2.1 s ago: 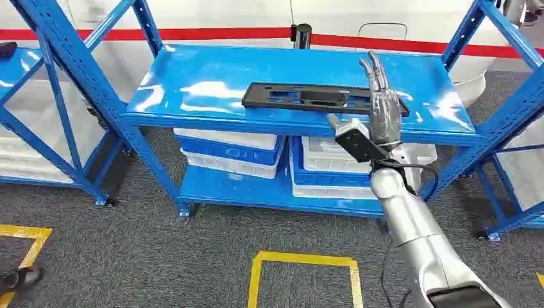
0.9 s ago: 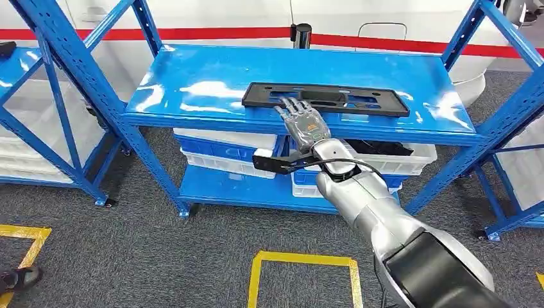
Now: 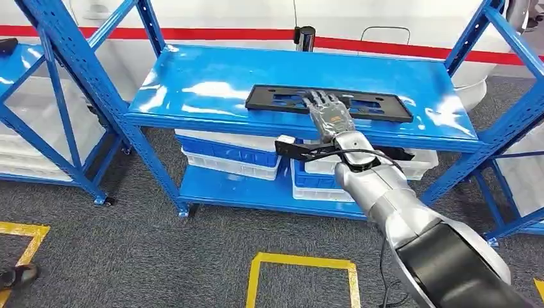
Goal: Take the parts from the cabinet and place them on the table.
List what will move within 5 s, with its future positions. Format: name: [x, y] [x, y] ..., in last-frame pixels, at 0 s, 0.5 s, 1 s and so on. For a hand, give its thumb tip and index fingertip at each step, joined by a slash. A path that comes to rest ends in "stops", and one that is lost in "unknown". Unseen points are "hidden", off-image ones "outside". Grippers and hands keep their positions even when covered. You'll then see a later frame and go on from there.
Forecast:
black plastic license plate holder: [329, 103] [300, 112] [309, 122] [310, 118] [314, 121] [319, 119] [325, 117] [329, 117] [333, 118] stops
right robot hand: [303, 140]/[304, 99] [309, 132]/[305, 99] [309, 134]/[305, 100] [320, 130]/[313, 108] [322, 127]/[315, 111] [329, 123]/[322, 107] [337, 120]/[329, 103] [341, 118]/[334, 102] [344, 119]/[336, 102] stops

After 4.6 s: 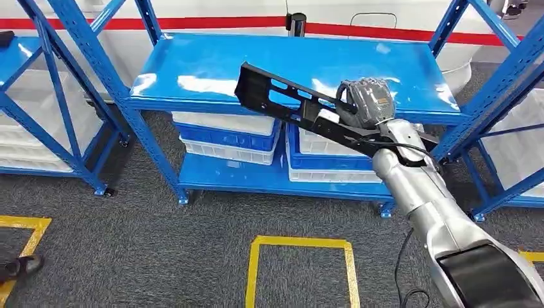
black plastic license plate holder: [337, 118] [337, 117] [337, 115] [337, 113] [339, 118] [343, 118] [344, 108] [346, 97] [364, 104] [365, 110] [369, 106]
right robot hand: [347, 119]/[339, 103] [348, 118]/[340, 102] [349, 116]/[341, 100] [350, 115]/[342, 99] [352, 119]/[344, 102] [357, 119]/[350, 102] [361, 108]/[353, 92] [365, 94]/[356, 79] [378, 93]/[370, 78] stops

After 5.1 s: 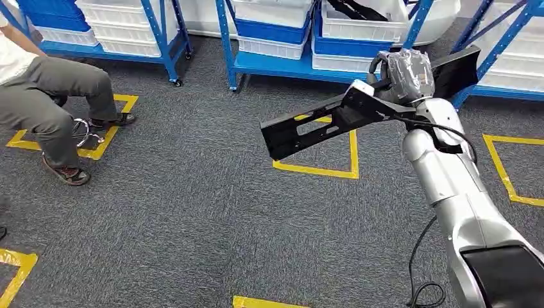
black plastic license plate holder: [371, 104] [368, 105] [332, 113] [301, 121] [289, 132] [287, 135] [287, 138] [286, 136] [286, 141] stops
right robot hand: [381, 90]/[372, 75] [378, 93]/[370, 79] [342, 99]/[332, 84] [310, 107]/[300, 91] [298, 119]/[286, 103] [296, 124]/[285, 108] [295, 126]/[284, 110] [292, 127]/[281, 111] [291, 130]/[280, 114] [293, 133]/[282, 117] [294, 134]/[284, 118]

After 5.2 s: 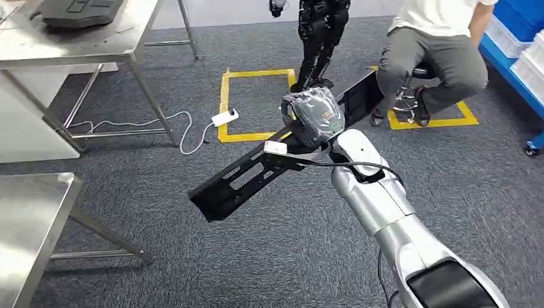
black plastic license plate holder: [289, 146] [296, 144] [300, 142] [301, 140] [298, 138] [297, 131] [300, 119] [280, 107] [298, 108] [301, 109] [305, 110]
right robot hand: [294, 134]/[284, 117] [301, 135]/[291, 119] [303, 135]/[294, 118] [306, 134]/[296, 117] [303, 131]/[293, 115] [300, 120]/[290, 104] [299, 105]/[289, 88] [286, 94]/[275, 77] [299, 99]/[291, 80] [303, 100]/[294, 81] [307, 101]/[298, 83]

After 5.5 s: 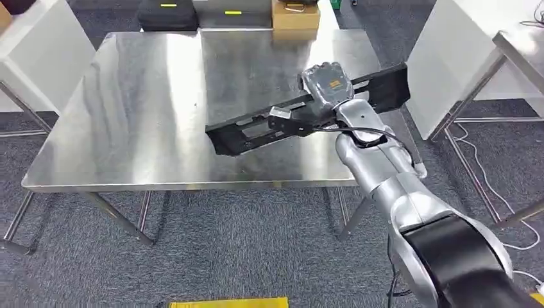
black plastic license plate holder: [309, 111] [314, 110] [319, 109] [326, 111] [328, 113] [331, 114] [331, 113] [328, 113] [330, 114] [325, 118] [344, 113]
right robot hand: [311, 102]/[302, 84] [318, 103]/[309, 85] [325, 104]/[317, 86] [331, 105]/[323, 87] [333, 106]/[325, 88] [335, 106]/[327, 88] [334, 105]/[326, 87] [333, 105]/[324, 87] [335, 104]/[327, 83] [343, 104]/[335, 68] [370, 101]/[371, 60]

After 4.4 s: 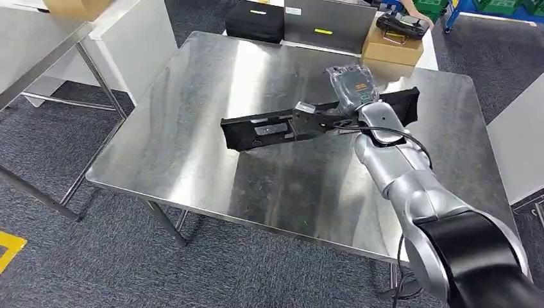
black plastic license plate holder: [320, 120] [342, 111] [328, 146] [331, 148] [334, 150] [333, 151] [333, 151] [330, 152] [305, 148] [274, 143] hidden
right robot hand: [337, 105]/[328, 71] [364, 101]/[363, 59] [401, 114]/[412, 88] outside outside outside outside outside outside outside outside
human hand on the left: outside outside outside outside outside outside outside [127, 23]/[128, 31] [113, 39]/[114, 48] [96, 59]/[98, 68] outside
human hand on the right: outside outside outside outside outside outside [189, 6]/[194, 10] [213, 48]/[222, 55] [204, 85]/[214, 91] [186, 118]/[195, 123] outside

